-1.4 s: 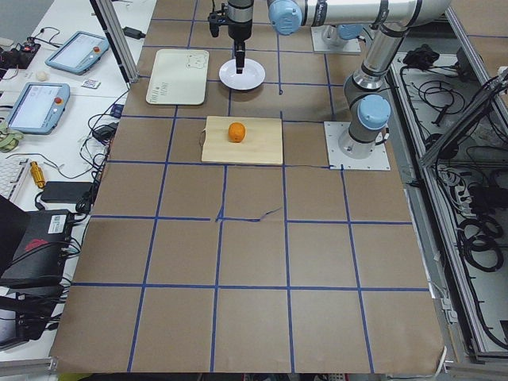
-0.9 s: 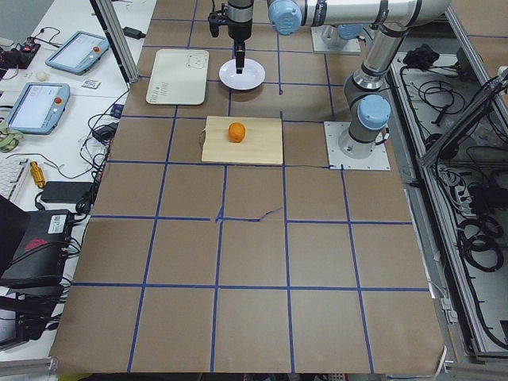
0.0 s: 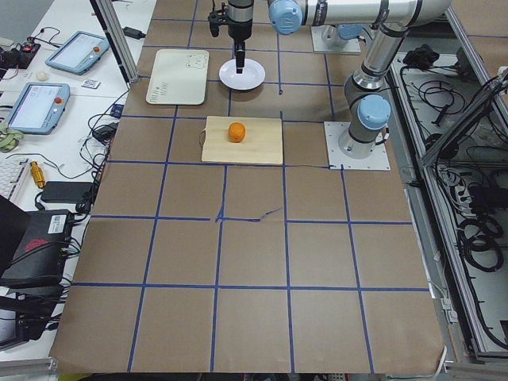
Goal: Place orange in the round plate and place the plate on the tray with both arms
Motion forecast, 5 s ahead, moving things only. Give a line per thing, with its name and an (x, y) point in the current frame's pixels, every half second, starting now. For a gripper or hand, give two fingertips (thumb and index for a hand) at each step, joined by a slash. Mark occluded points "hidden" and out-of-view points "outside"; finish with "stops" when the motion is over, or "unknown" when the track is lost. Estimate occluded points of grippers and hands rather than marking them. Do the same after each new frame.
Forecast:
orange: (237, 133) (237, 133) (237, 133) (237, 133) (237, 133) (237, 133) (237, 133) (237, 133) (237, 133) (227, 117) (214, 96)
human hand: outside outside outside outside outside outside (83, 4)/(85, 9) (86, 6)/(90, 11) (89, 7)/(95, 12) stops
robot's left gripper: (240, 74)/(239, 57) (239, 74)/(238, 57) (239, 75)/(238, 59) (240, 84)/(238, 68) (248, 105)/(246, 89) (246, 125)/(247, 110) (243, 135)/(243, 120) (241, 140)/(242, 125) (240, 142)/(241, 127) (233, 136)/(233, 125) (219, 106)/(218, 95)

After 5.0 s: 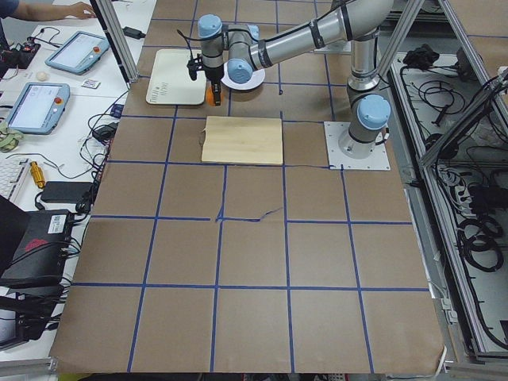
orange: (214, 96) (221, 84) (227, 72) (238, 72) (241, 74) (237, 74) (235, 75) stops
robot's left gripper: (219, 106)/(218, 95) (225, 85)/(223, 74) (231, 78)/(229, 68) (238, 77)/(235, 66) (237, 73)/(234, 59) (227, 74)/(225, 59) (223, 78)/(218, 62) (227, 85)/(220, 70) (230, 78)/(224, 63) (232, 75)/(227, 59) (234, 70)/(231, 53)
robot's right gripper: outside outside outside outside outside (227, 9)/(228, 0) (233, 34)/(234, 27) (241, 53)/(242, 48) (245, 62)/(247, 58) (246, 67)/(248, 63) (245, 68)/(249, 64)

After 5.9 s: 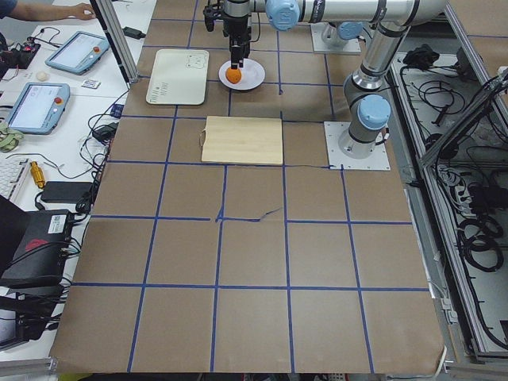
orange: (233, 75) (233, 77) (231, 77) (224, 74) (203, 66) (182, 60) (176, 68) (172, 71) (172, 68) stops
round white plate: (242, 74) (241, 76) (239, 76) (233, 73) (213, 65) (192, 59) (184, 64) (179, 67) stops
robot's right gripper: (242, 69)/(246, 66) (243, 72)/(247, 69) (243, 72)/(244, 71) (239, 68)/(240, 68) (225, 57)/(225, 57) (198, 53)/(198, 52) (187, 57)/(188, 56) (184, 56)/(190, 55) (187, 34)/(195, 28) outside outside

